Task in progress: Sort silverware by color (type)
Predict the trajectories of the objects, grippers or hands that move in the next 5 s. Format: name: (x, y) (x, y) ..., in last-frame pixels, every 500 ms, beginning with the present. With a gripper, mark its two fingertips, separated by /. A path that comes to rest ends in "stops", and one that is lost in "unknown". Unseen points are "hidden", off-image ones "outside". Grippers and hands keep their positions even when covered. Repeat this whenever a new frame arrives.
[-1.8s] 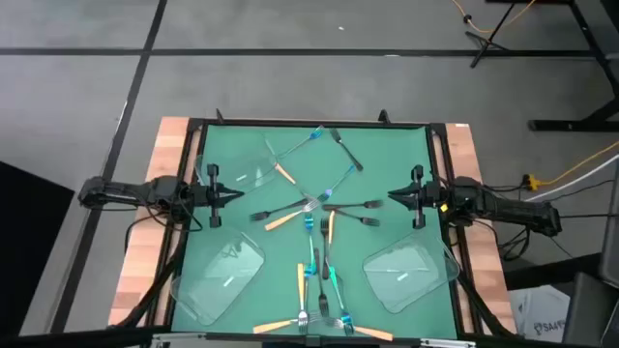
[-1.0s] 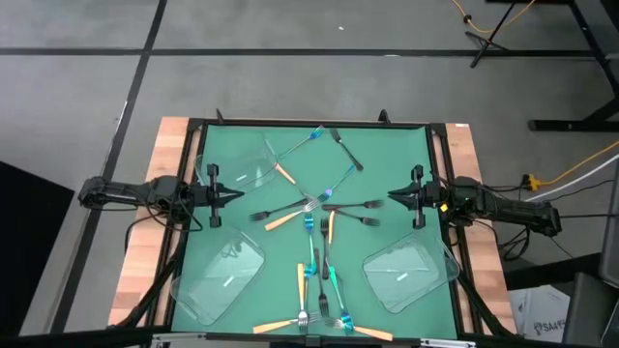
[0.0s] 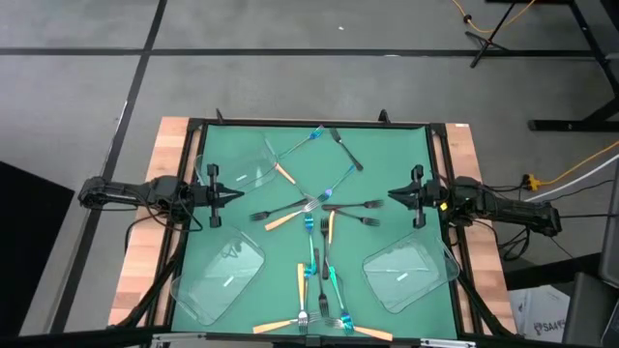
robot's right gripper: (388, 195)/(388, 193) (389, 192)/(389, 187) (391, 194)/(391, 178) (395, 185)/(396, 169) (380, 177)/(384, 161) (361, 182)/(365, 166) (352, 196)/(356, 180) (353, 202)/(355, 187) (355, 210)/(357, 195) (355, 210)/(356, 201) (356, 207)/(356, 204)

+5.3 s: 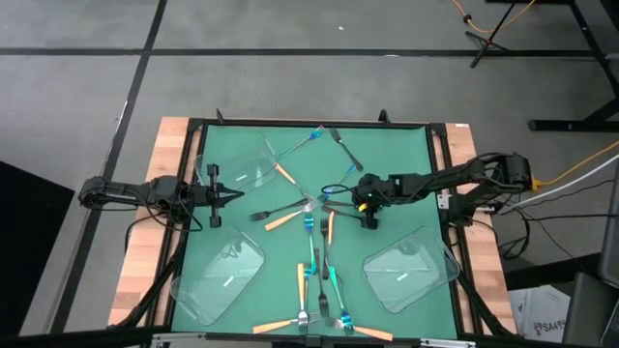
black fork: (353, 205) (353, 205) (352, 200) (353, 193) (359, 219) (390, 253) (411, 267) (410, 266) (403, 260) (399, 258) (397, 257)
robot's right gripper: (356, 205)/(356, 205) (356, 205)/(356, 205) (357, 200)/(357, 200) (354, 187)/(354, 187) (362, 223)/(362, 223) (398, 249)/(398, 249) (421, 270)/(421, 270) (412, 263)/(412, 263) (407, 260)/(407, 260) (401, 261)/(401, 261) (398, 256)/(398, 255)

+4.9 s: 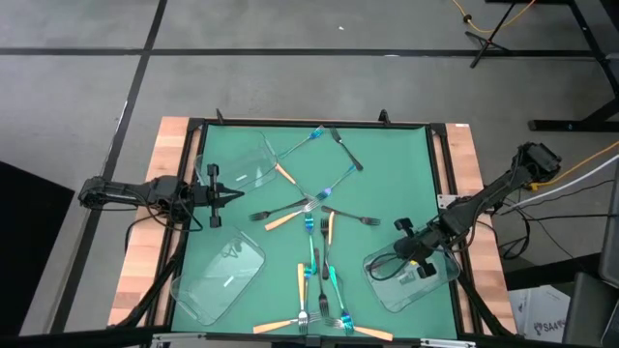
robot's left gripper: (244, 194)/(244, 194) (244, 194)/(244, 194) (243, 192)/(243, 192) (225, 176)/(225, 176) (206, 176)/(206, 178) (225, 155)/(228, 171) (280, 136)/(284, 152) (306, 135)/(308, 149) (317, 141)/(317, 153) (319, 151)/(318, 162) (314, 166)/(314, 174)

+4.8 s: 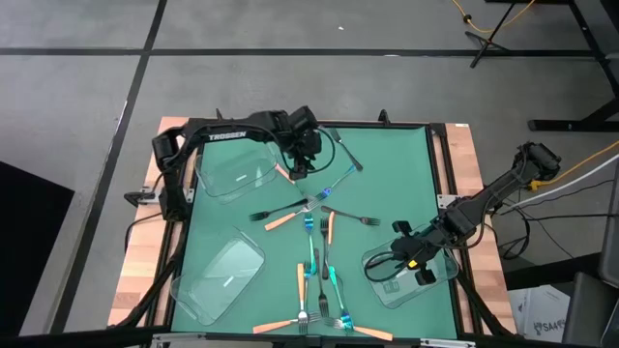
wooden-handled fork: (294, 183) (294, 183) (294, 183) (294, 183) (294, 183) (295, 183) (294, 182) (304, 171) (303, 180) (300, 209) (279, 250)
iridescent blue fork: (337, 184) (337, 184) (337, 184) (337, 184) (337, 184) (337, 184) (343, 176) (348, 172) stops
clear plastic container: (237, 167) (237, 167) (237, 167) (237, 167) (237, 167) (237, 167) (229, 180) stops
robot's left gripper: (316, 161)/(315, 170) (308, 174)/(306, 183) (306, 179)/(303, 188) (303, 182)/(299, 190) (302, 184)/(299, 192) (302, 187)/(300, 190) (304, 186)/(304, 186) (315, 175)/(315, 175) (316, 180)/(316, 180) (317, 208)/(317, 208) (298, 251)/(298, 251)

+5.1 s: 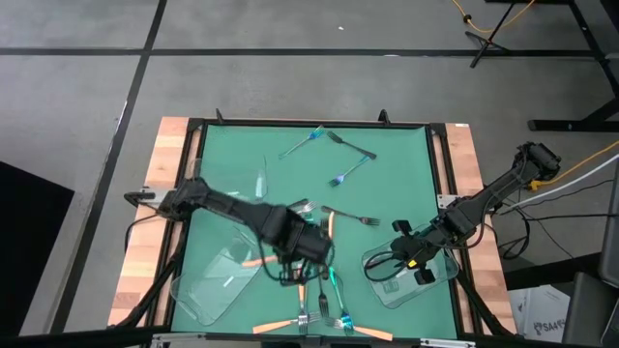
wooden-handled fork: (274, 258) (252, 272) (233, 282) (225, 280) (223, 279) (224, 277) (224, 277) (221, 275) stops
robot's left gripper: (291, 255)/(291, 255) (279, 275)/(279, 275) (241, 262)/(241, 262) (233, 263)/(233, 263) (232, 264)/(232, 264) (234, 265)/(234, 266) (231, 266)/(233, 269) (231, 263)/(235, 269) (240, 254)/(242, 261) (261, 243)/(261, 251) (271, 225)/(272, 233)
robot's right gripper: (395, 266)/(392, 260) (395, 266)/(392, 260) (395, 266)/(392, 260) (395, 267)/(393, 260) (395, 266)/(392, 260) (395, 267)/(392, 260) (395, 267)/(392, 260) (395, 267)/(392, 260) (394, 267)/(391, 260) (385, 261)/(383, 255) (372, 240)/(370, 233)

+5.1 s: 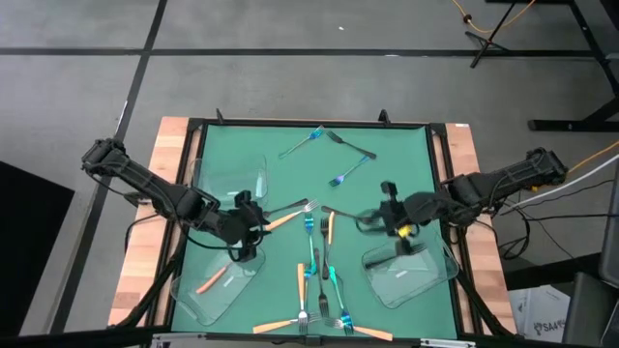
black fork: (351, 216) (351, 216) (351, 216) (351, 216) (351, 216) (351, 216) (350, 217) (352, 210) (354, 201) (356, 205) (363, 228)
robot's right gripper: (365, 227)/(364, 220) (349, 198)/(350, 192) (346, 216)/(347, 211) (350, 218)/(351, 212) (351, 220)/(352, 214) (351, 218)/(352, 216) (351, 217)/(351, 216) (352, 209)/(352, 209) (355, 202)/(355, 202) (352, 195)/(352, 194) (354, 221)/(354, 220)

